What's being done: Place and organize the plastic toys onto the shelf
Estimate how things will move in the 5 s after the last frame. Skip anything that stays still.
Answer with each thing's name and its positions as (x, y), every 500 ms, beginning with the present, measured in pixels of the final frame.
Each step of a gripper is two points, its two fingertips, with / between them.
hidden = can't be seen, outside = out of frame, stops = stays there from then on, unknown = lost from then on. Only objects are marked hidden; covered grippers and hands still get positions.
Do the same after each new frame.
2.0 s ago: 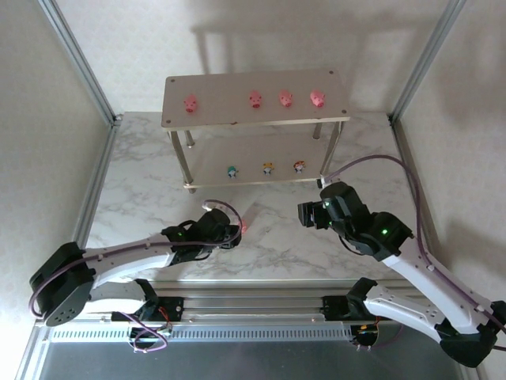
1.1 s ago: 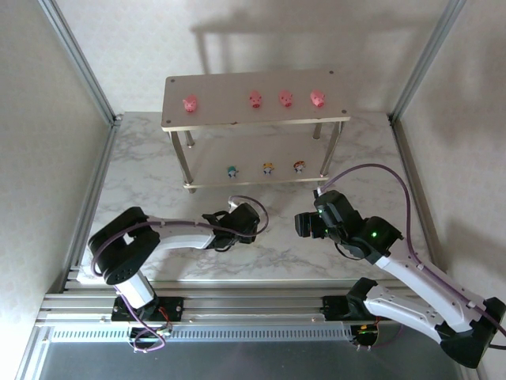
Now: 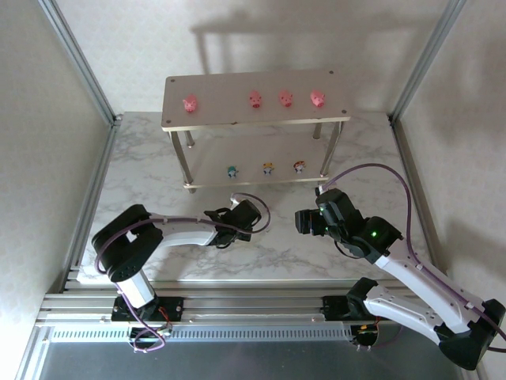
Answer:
robot's left gripper: (239, 224)/(244, 225) (243, 194)/(249, 195) (216, 96)/(224, 96) (226, 87)/(233, 87) (223, 90)/(230, 90) (224, 97)/(231, 97) (221, 97)/(231, 98) (218, 97)/(234, 98) (217, 96)/(235, 96) (212, 84)/(230, 84) (181, 103)/(186, 102)
robot's right gripper: (301, 216)/(326, 213) (300, 214)/(325, 211) (290, 207)/(314, 203) (281, 196)/(305, 193) stops

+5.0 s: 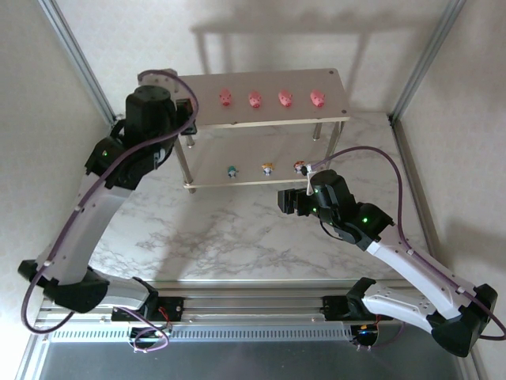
robot's left gripper: (181, 102)/(186, 102) (180, 115)/(183, 115) (183, 117)/(186, 116) (181, 115)/(184, 115) (184, 114)/(187, 113) (184, 111)/(187, 111) (185, 110)/(188, 109) (162, 102)/(171, 101) (135, 147)/(169, 143) (127, 175)/(158, 164) (126, 186)/(156, 175)
robot's right gripper: (282, 193)/(306, 190) (282, 193)/(306, 189) (282, 193)/(306, 189) (282, 193)/(306, 189) (282, 193)/(306, 189) (282, 193)/(306, 189) (283, 192)/(307, 189) (289, 193)/(314, 189) (359, 179)/(397, 184) (354, 192)/(390, 199) (357, 194)/(383, 210)

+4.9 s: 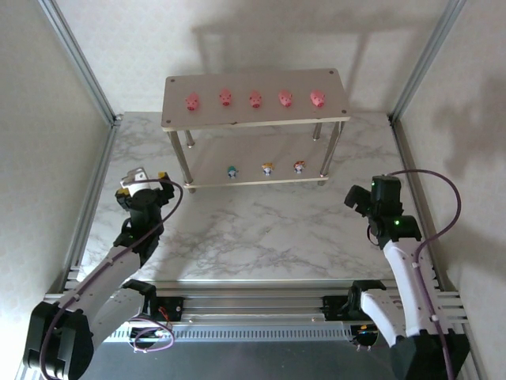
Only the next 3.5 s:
robot's left gripper: (127, 185)/(157, 174) (119, 191)/(148, 179) (136, 182)/(163, 176) stops
robot's right gripper: (356, 195)/(384, 209) (351, 191)/(375, 207) (355, 190)/(379, 206) (355, 195)/(380, 208) (347, 194)/(373, 202) (334, 184)/(360, 188) stops

